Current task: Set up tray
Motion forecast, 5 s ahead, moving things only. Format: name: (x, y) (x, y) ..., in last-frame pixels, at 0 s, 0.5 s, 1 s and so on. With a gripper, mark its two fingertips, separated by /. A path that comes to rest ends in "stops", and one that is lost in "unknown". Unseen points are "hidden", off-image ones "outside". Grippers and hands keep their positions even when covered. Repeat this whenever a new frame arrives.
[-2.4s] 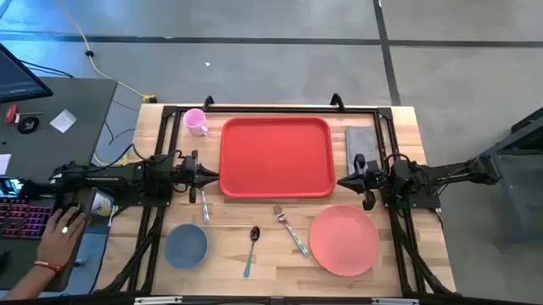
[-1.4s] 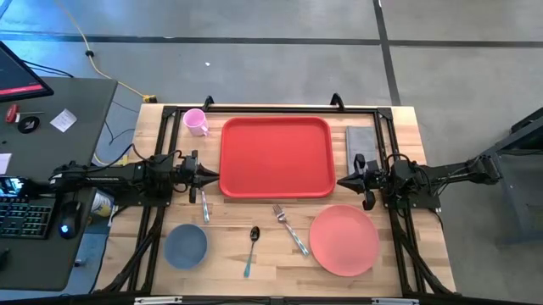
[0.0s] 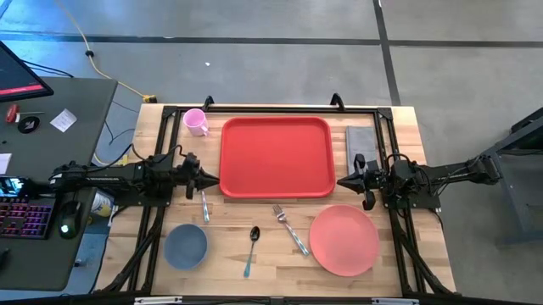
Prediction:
robot's left gripper: (219, 180)/(219, 183) (220, 176)/(220, 176) (209, 138)/(210, 139) (230, 124)/(232, 125) (255, 139)/(257, 141) (235, 159)/(237, 162) (233, 168)/(235, 172) (233, 176)/(235, 179) (235, 169)/(237, 173) (231, 171)/(233, 174) (229, 172)/(231, 175)
robot's right gripper: (336, 183)/(336, 183) (336, 183)/(336, 183) (364, 136)/(364, 136) (368, 126)/(368, 126) (348, 156)/(348, 155) (336, 180)/(340, 175) (313, 170)/(317, 166) (304, 176)/(308, 172) (306, 165)/(310, 162) (305, 156)/(309, 152) (305, 152)/(309, 148)

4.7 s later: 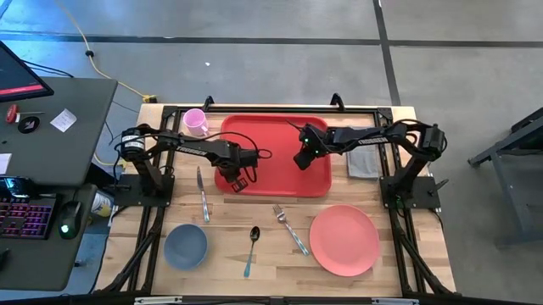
robot's left gripper: (229, 174)/(231, 177) (228, 169)/(231, 171) (237, 160)/(239, 163) (225, 158)/(228, 162) (218, 158)/(221, 161) (215, 160)/(218, 163) (214, 160)/(217, 164) (214, 162)/(218, 165) (214, 164)/(218, 167) (213, 165)/(217, 168) (219, 164)/(222, 167)
robot's right gripper: (303, 154)/(307, 150) (304, 163)/(307, 159) (307, 194)/(308, 188) (302, 196)/(304, 190) (301, 183)/(303, 177) (299, 197)/(300, 188) (296, 194)/(297, 181) (292, 194)/(293, 180) (293, 189)/(294, 176) (295, 189)/(296, 176) (322, 197)/(324, 186)

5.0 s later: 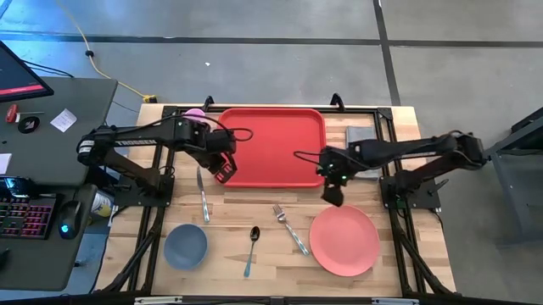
pink plate: (344, 241) (344, 241) (344, 241) (344, 235) (344, 230) (344, 226) (344, 227) (341, 229) (338, 231) (324, 241) (324, 241)
robot's left gripper: (219, 164)/(222, 167) (225, 166)/(228, 169) (226, 168)/(230, 171) (227, 168)/(230, 171) (227, 173)/(230, 176) stops
robot's right gripper: (322, 197)/(324, 186) (343, 210)/(344, 205) (340, 210)/(340, 205) (346, 222)/(346, 217) (341, 215)/(343, 209) (341, 207)/(347, 199) (348, 201)/(357, 197) (357, 204)/(367, 200) (348, 213)/(356, 207) (344, 218)/(349, 214) (345, 227)/(350, 223)

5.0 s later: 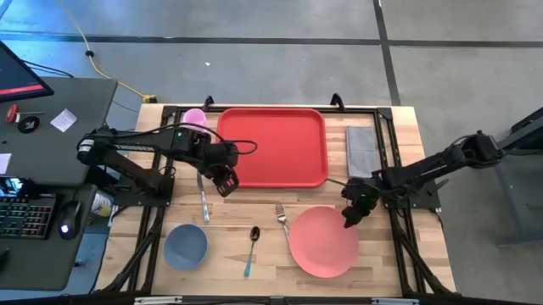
pink plate: (324, 241) (320, 244) (314, 238) (293, 197) (277, 149) (266, 149) (270, 149) stops
robot's left gripper: (226, 176)/(229, 180) (225, 178)/(228, 181) (226, 177)/(228, 181) (230, 165)/(233, 169) (233, 147)/(235, 152) (219, 150)/(221, 155) (217, 149)/(220, 154) (217, 149)/(219, 154) (216, 150)/(219, 155) (203, 178)/(204, 183) (193, 200)/(193, 215)
robot's right gripper: (345, 227)/(350, 223) (339, 224)/(341, 222) (337, 221)/(337, 221) (323, 187)/(323, 187) (304, 150)/(304, 150) (293, 145)/(293, 145) (298, 148)/(298, 148) (301, 153)/(303, 154) (302, 138)/(307, 139) (297, 143)/(300, 142) (294, 157)/(296, 155)

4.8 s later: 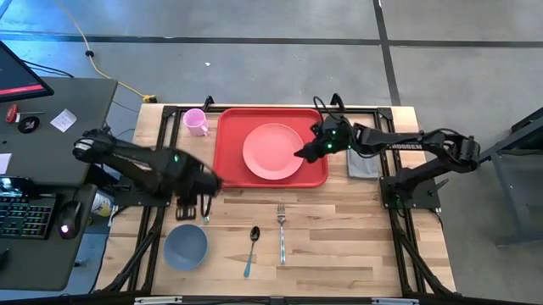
blue bowl: (186, 247) (186, 247) (185, 245) (198, 240) (242, 185) (274, 147) stops
robot's left gripper: (190, 195)/(190, 204) (193, 210)/(190, 228) (192, 214)/(189, 227) (194, 221)/(193, 223) (240, 165)/(241, 166) (257, 139)/(259, 140) (256, 139)/(258, 140) (256, 139)/(260, 140) (253, 140)/(257, 142) stops
robot's right gripper: (294, 154)/(297, 152) (294, 158)/(296, 156) (294, 158)/(297, 156) (295, 168)/(297, 167) (309, 148)/(310, 144) (318, 146)/(321, 142) (319, 139)/(323, 135) stops

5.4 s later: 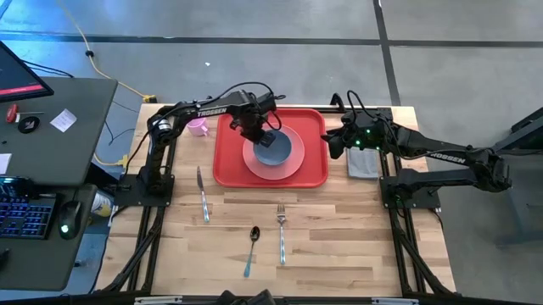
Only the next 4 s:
robot's left gripper: (254, 142)/(258, 144) (255, 141)/(259, 144) (258, 133)/(262, 136) (229, 115)/(237, 124) (204, 104)/(213, 110) (204, 103)/(212, 109) stops
robot's right gripper: (321, 136)/(325, 132) (321, 136)/(325, 132) (321, 136)/(325, 132) (321, 138)/(325, 134) (318, 140)/(323, 137) (304, 141)/(309, 140) (295, 145)/(299, 144) stops

